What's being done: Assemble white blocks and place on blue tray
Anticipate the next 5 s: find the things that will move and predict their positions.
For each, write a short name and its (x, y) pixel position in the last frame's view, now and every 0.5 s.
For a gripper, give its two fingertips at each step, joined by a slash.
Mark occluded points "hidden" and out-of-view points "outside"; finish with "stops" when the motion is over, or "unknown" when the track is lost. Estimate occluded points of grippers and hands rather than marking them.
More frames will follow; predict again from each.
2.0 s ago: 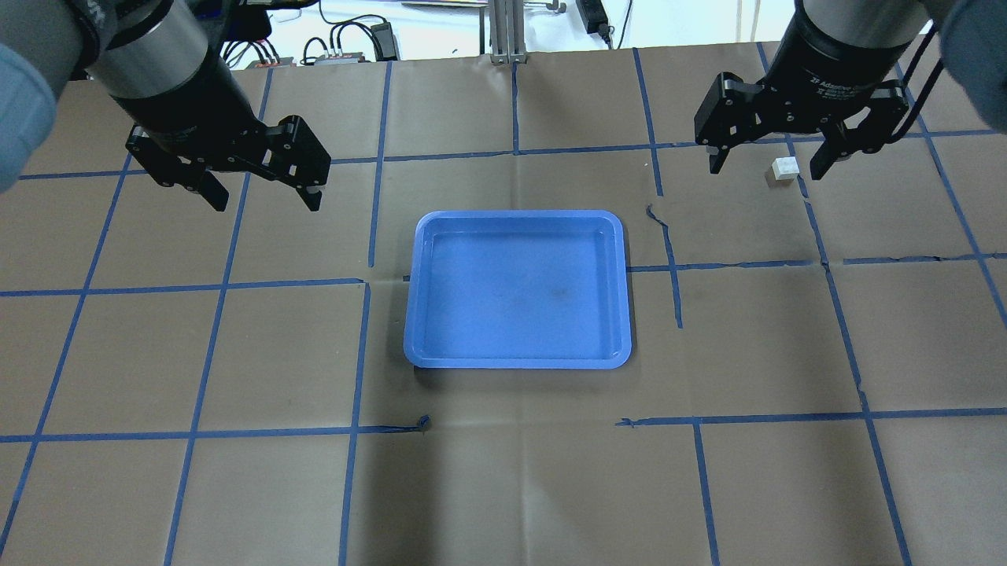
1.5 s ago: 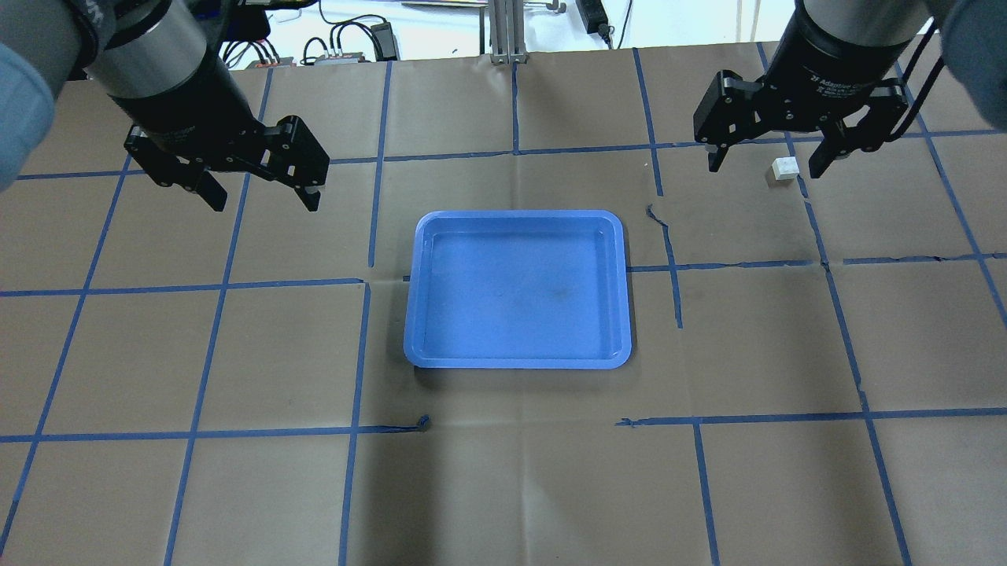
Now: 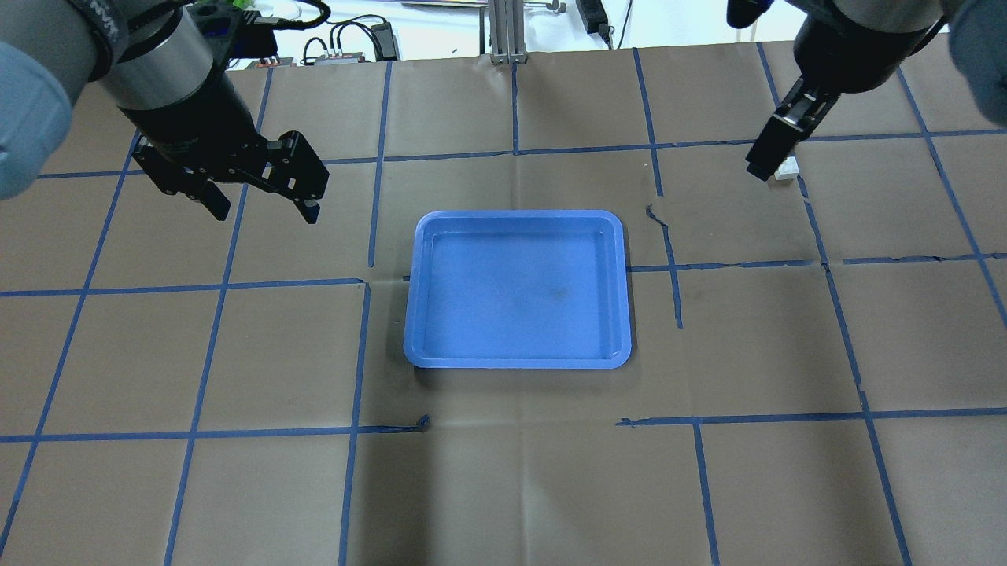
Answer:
white block: hidden hidden hidden (313, 174) (313, 174) (313, 174) (313, 174) (313, 174) (342, 164) (410, 177) (481, 247)
robot's left gripper: (217, 218)/(291, 227) (218, 215)/(268, 239) (240, 183)/(271, 219) (263, 163)/(279, 205) (283, 162)/(286, 206) (297, 154)/(299, 196) (304, 161)/(307, 200) (306, 168)/(307, 189) (317, 158)/(317, 175) (401, 171)/(400, 189) (472, 238)/(473, 257)
robot's right gripper: (798, 172)/(826, 110) (884, 158)/(875, 94) (907, 127)/(886, 69) (874, 125)/(858, 73) (847, 153)/(831, 107) (821, 177)/(805, 134) (803, 188)/(787, 146) (797, 191)/(782, 153) (796, 188)/(783, 153) (791, 183)/(783, 160) (791, 176)/(785, 160)

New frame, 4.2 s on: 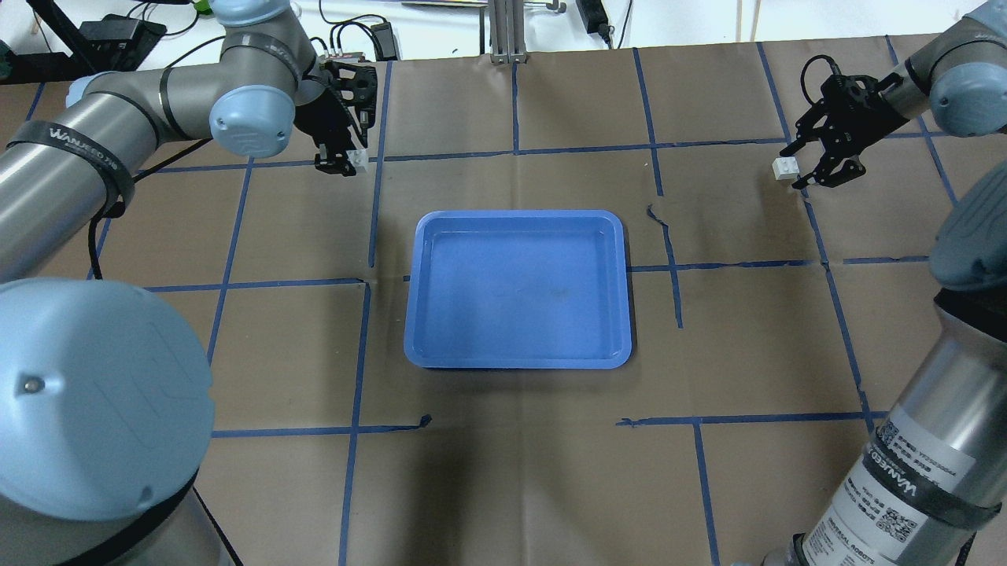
white block: (357, 159) (446, 207) (498, 270) (511, 296) stops
white block: (784, 168) (786, 167) (791, 159) (795, 146) (789, 139) (767, 149) (732, 160) (633, 181) (586, 223) (558, 255) (546, 274)
robot's left gripper: (350, 158)/(349, 175) (442, 201)/(442, 220) (491, 267)/(493, 285) (502, 291)/(504, 310) (502, 284)/(506, 315) (473, 256)/(481, 306) (351, 235)/(378, 285) (264, 212)/(325, 241) (236, 217)/(317, 224) (239, 214)/(320, 220) (236, 208)/(317, 214)
robot's right gripper: (795, 187)/(783, 154) (791, 181)/(784, 161) (794, 172)/(788, 156) (798, 152)/(793, 135) (796, 137)/(790, 118) (772, 163)/(766, 143) (713, 175)/(708, 155) (625, 195)/(624, 175) (581, 242)/(584, 222) (554, 268)/(557, 247) (546, 285)/(547, 265)

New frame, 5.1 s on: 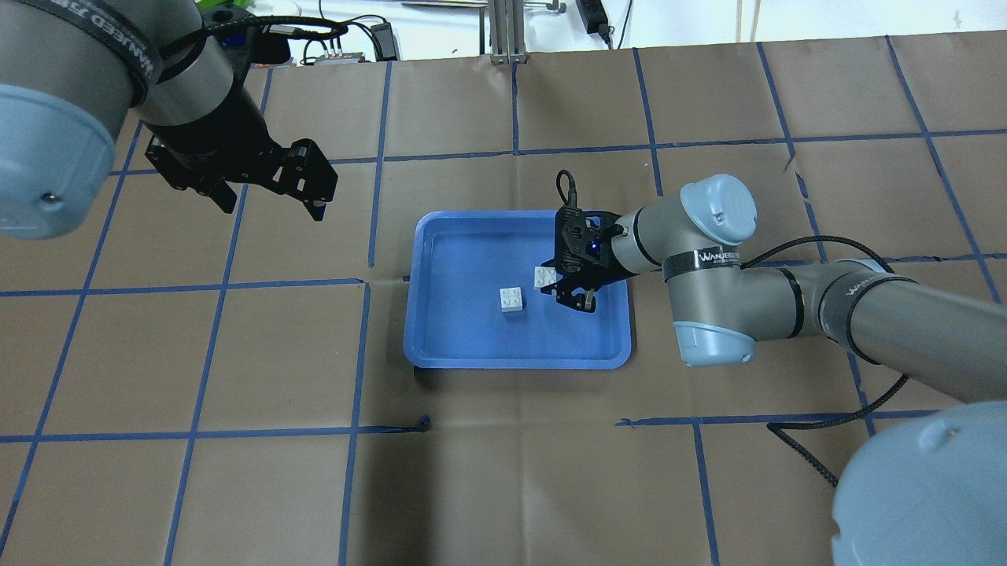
white block: (544, 277) (541, 288) (534, 294) stops
robot's right gripper: (545, 288)/(545, 268) (541, 299)/(542, 279) (533, 306)/(534, 286) (533, 306)/(535, 287) (532, 305)/(534, 286) (531, 305)/(533, 286) stops

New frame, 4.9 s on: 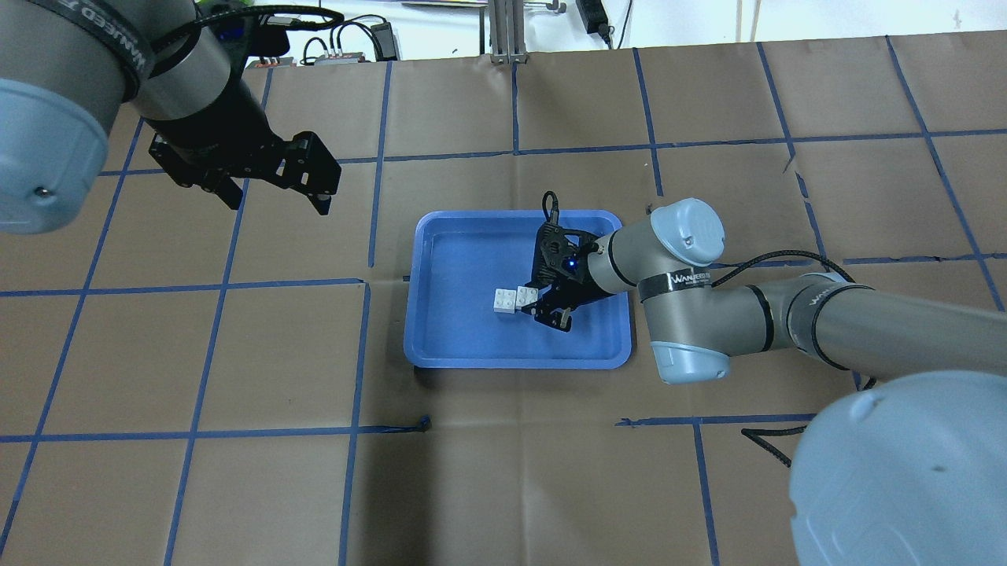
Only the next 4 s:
robot's right gripper: (525, 310)/(528, 290) (526, 322)/(536, 273) (526, 318)/(536, 268) (529, 310)/(540, 259) (560, 283)/(578, 234) (597, 234)/(639, 199) (641, 189)/(703, 173) (681, 161)/(760, 156) (700, 160)/(785, 155)

